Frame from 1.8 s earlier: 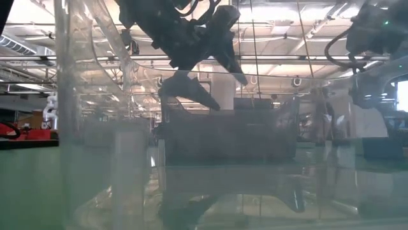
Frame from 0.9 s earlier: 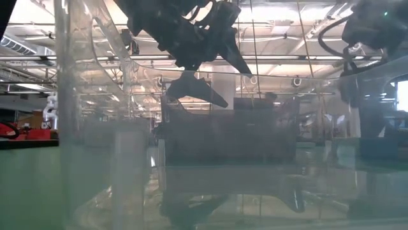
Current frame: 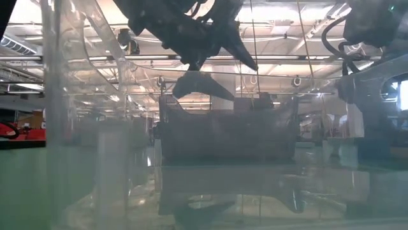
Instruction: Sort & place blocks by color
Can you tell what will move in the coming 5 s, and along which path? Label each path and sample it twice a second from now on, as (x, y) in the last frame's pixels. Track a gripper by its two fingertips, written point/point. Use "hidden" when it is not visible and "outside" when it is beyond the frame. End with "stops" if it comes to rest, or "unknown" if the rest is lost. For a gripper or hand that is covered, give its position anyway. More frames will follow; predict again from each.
tan block: hidden hidden (301, 66) (278, 46) (255, 26) (247, 13) (249, 16) (234, 29) (199, 61) (165, 87) (143, 101)
robot's left gripper: (234, 97)/(255, 68) (257, 61)/(272, 29) (267, 28)/outside (250, 24)/(268, 3) (244, 23)/(264, 11) (248, 30)/(258, 23) (253, 27)/(256, 25) (245, 32)/(249, 30) (205, 63)/(208, 62) (162, 94)/(165, 94) (131, 105)/(133, 105)
robot's right gripper: (391, 165)/(397, 165) (361, 136)/(367, 139) (288, 58)/(291, 66) (270, 12)/(271, 20) (260, 3)/(261, 10) (254, 4)/(255, 11) (254, 12)/(255, 20) (272, 3)/(273, 14) (275, 14)/(276, 25) (275, 18)/(279, 25) (265, 78)/(271, 84)

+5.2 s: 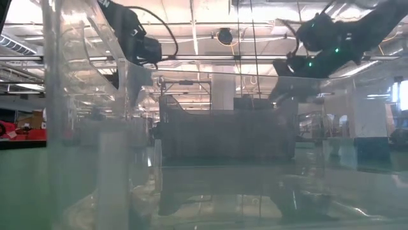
tan block: (135, 107) (129, 120) hidden hidden hidden hidden hidden hidden hidden hidden hidden
flat green block: (305, 145) (305, 145) (305, 145) (305, 145) (305, 145) (306, 145) (309, 141) (290, 113) (250, 72) (241, 53) (238, 41)
robot's left gripper: (122, 108)/(124, 109) (109, 125)/(113, 127) (113, 121)/(122, 123) (151, 90)/(160, 88) (175, 61)/(183, 57) (177, 60)/(184, 56) (178, 60)/(186, 56) (187, 66)/(193, 63) (211, 67)/(216, 64) (229, 45)/(234, 38) (238, 24)/(243, 15)
robot's right gripper: (269, 98)/(276, 102) (282, 115)/(290, 117) (294, 124)/(303, 126) (292, 129)/(303, 131) (292, 136)/(303, 136) (295, 140)/(306, 140) (299, 139)/(300, 139) (265, 98)/(266, 99) (244, 68)/(244, 70) (238, 49)/(238, 50) (238, 36)/(238, 37)

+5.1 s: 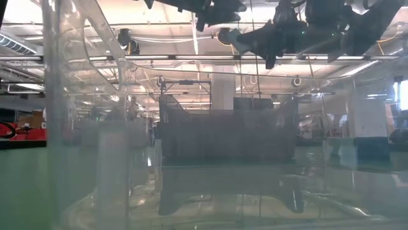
flat green block: (237, 40) (237, 35) (239, 31) (240, 30) (241, 29) (248, 13) hidden hidden (329, 88) (362, 164) (362, 164)
robot's left gripper: (240, 18)/(245, 10) (238, 25)/(243, 17) (239, 23)/(244, 15) (238, 27)/(243, 19) (242, 21)/(243, 17) (247, 9)/(249, 4) outside (275, 35)/(286, 17) (289, 24)/outside outside outside
robot's right gripper: (237, 40)/(237, 41) (238, 32)/(238, 33) (238, 26)/(238, 28) (238, 25)/(238, 27) (238, 32)/(237, 41) (272, 76)/(273, 87) (332, 94)/(331, 107) (370, 124)/(375, 132) (370, 134)/(374, 142) (362, 132)/(373, 142) (356, 151)/(370, 158)

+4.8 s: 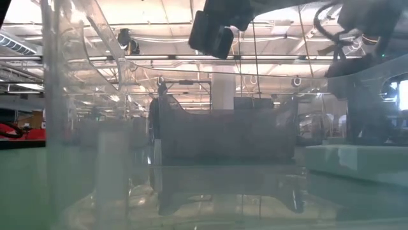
green cube: (341, 148) (341, 148) (341, 148) (341, 148) (341, 148) (335, 132) (321, 93) (307, 53) (300, 23) (307, 6) (303, 0)
dark blue block: (372, 148) (380, 148) (388, 148) hidden hidden hidden hidden hidden hidden hidden hidden
robot's left gripper: outside outside outside outside outside outside (307, 31)/outside outside outside (291, 11)/outside (288, 11)/outside
robot's right gripper: (353, 140)/(367, 149) (367, 156)/(375, 160) (379, 157)/(379, 157) (371, 137)/(362, 140) (340, 135)/(324, 131) (343, 158)/(334, 155) (304, 112)/(302, 117) (287, 52)/(284, 59) (291, 20)/(289, 25) outside/(294, 3) outside

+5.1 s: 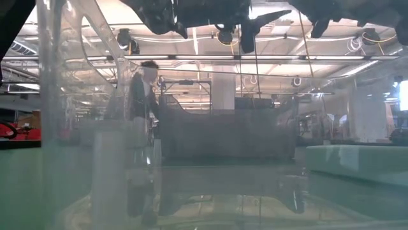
green cube: (302, 0) (298, 0) (293, 0) (290, 0) hidden hidden hidden hidden (223, 0) (231, 5) (275, 70)
robot's left gripper: (288, 11)/outside (290, 2)/outside outside outside outside outside outside outside outside outside outside
robot's right gripper: outside outside outside outside outside outside (281, 30)/(275, 47) (349, 73)/(343, 99) outside (369, 86)/(370, 112) (352, 73)/(344, 96)

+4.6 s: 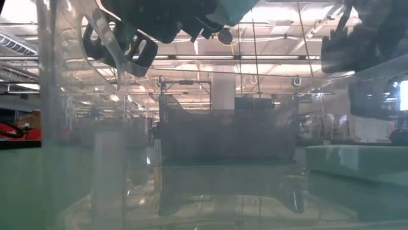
green cube: (233, 6) (286, 86) (328, 149) stops
dark blue block: hidden hidden hidden hidden hidden hidden (371, 109) (321, 65) (293, 38) (283, 33) (278, 22)
robot's left gripper: (204, 0)/outside outside outside outside (301, 2)/outside (291, 18)/outside (289, 46)/outside outside (284, 21)/outside (271, 30)/(269, 3) (265, 36)/(263, 11)
robot's right gripper: (361, 73)/(360, 101) (354, 84)/(343, 99) (395, 127)/(405, 130) (388, 126)/(406, 132) (400, 146)/outside outside (358, 115)/(360, 117) (309, 66)/(309, 71) (280, 29)/(279, 32) (273, 36)/(274, 38) (267, 21)/(268, 23)

